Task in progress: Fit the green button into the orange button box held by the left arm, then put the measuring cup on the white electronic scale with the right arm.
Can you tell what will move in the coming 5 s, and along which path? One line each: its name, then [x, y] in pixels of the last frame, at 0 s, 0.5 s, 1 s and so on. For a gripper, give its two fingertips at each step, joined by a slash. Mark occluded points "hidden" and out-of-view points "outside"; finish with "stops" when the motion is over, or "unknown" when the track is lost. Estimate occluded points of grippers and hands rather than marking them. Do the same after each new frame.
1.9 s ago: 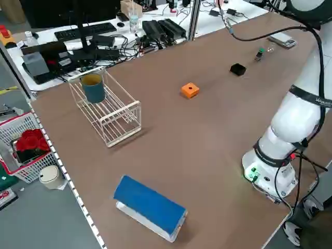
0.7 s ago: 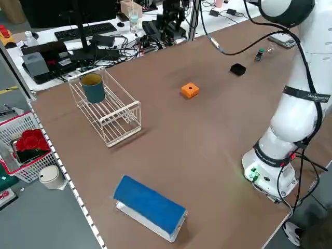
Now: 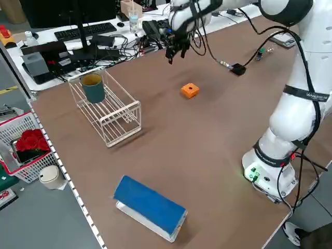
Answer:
orange button box: [190, 90] [190, 90] [190, 90] [190, 90] [190, 90] [190, 90] [190, 90] [190, 91] [188, 77] [186, 64] [186, 54]
left gripper: [171, 63]/[183, 57] [175, 72]/[187, 66] [179, 80]/[191, 74] [183, 87]/[195, 81] [184, 89]/[196, 83] [185, 91]/[196, 85] [185, 93]/[196, 87] [186, 95]/[196, 88] [184, 82]/[194, 74] [181, 68]/[192, 60] [182, 58]/[192, 50]
right gripper: outside outside outside [259, 42]/[269, 43] [259, 45]/[267, 47] [258, 49]/[266, 51] [257, 53]/[264, 54] [256, 57]/[261, 58] [256, 56]/[261, 57] [257, 54]/[261, 55] [255, 49]/[259, 50]

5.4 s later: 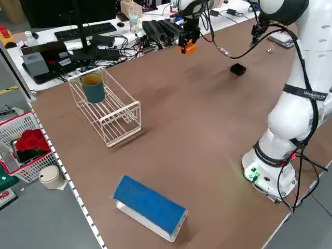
orange button box: [187, 48] [187, 46] [187, 46] [187, 47] [187, 47] [187, 47] [189, 46] [193, 42] [199, 38] [210, 39] [222, 39]
green push button: [254, 42] [243, 55] [240, 60] [239, 63] stops
left gripper: [183, 52]/[193, 44] [184, 51]/[193, 42] [184, 51]/[193, 42] [184, 52]/[193, 43] [184, 52]/[193, 43] [184, 52]/[193, 43] [185, 51]/[195, 41] [190, 47]/[199, 37] [196, 44]/[205, 34] [207, 44]/[216, 35] [218, 44]/[228, 36]
right gripper: [252, 43]/[256, 44] [240, 55]/[245, 57] [238, 60]/[242, 61] [237, 63]/[242, 64] [237, 64]/[242, 65] [236, 63]/[242, 64] [237, 59]/[244, 60] [239, 48]/[249, 48] [241, 40]/[252, 38] outside outside

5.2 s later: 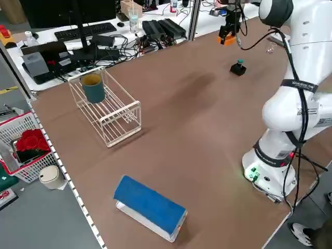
orange button box: [227, 39] [233, 44] [238, 49] [239, 52] [240, 54] [241, 57] [241, 58] [241, 60] stops
left gripper: [222, 44]/[233, 36] [229, 48]/[239, 41] [235, 53]/[243, 45] [236, 56]/[244, 48] [237, 59]/[245, 51] [238, 61]/[246, 53] [238, 62]/[246, 55] [237, 64]/[246, 56] stops
right gripper: outside outside outside outside outside [271, 40]/[280, 42] [269, 41]/[279, 43] [267, 42]/[277, 44] [267, 44]/[276, 46] [267, 45]/[275, 47] [267, 46]/[274, 48]

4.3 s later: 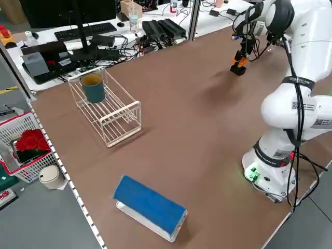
right gripper: [267, 45]/[276, 47] [267, 46]/[275, 48] [268, 47]/[274, 48] [268, 47]/[273, 48] [268, 46]/[273, 48] [271, 45]/[276, 46] [275, 43]/[280, 44] stops

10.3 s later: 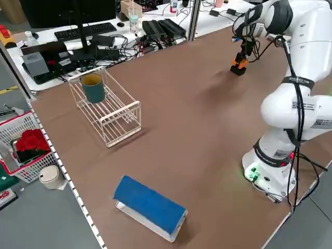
left gripper: [237, 67]/[245, 59] [237, 67]/[245, 59] [237, 67]/[245, 59] [237, 67]/[245, 59] [237, 67]/[245, 59] [237, 66]/[246, 58] [237, 65]/[247, 58] [237, 63]/[247, 57] [237, 62]/[247, 55] [237, 61]/[247, 54] [237, 59]/[247, 52]

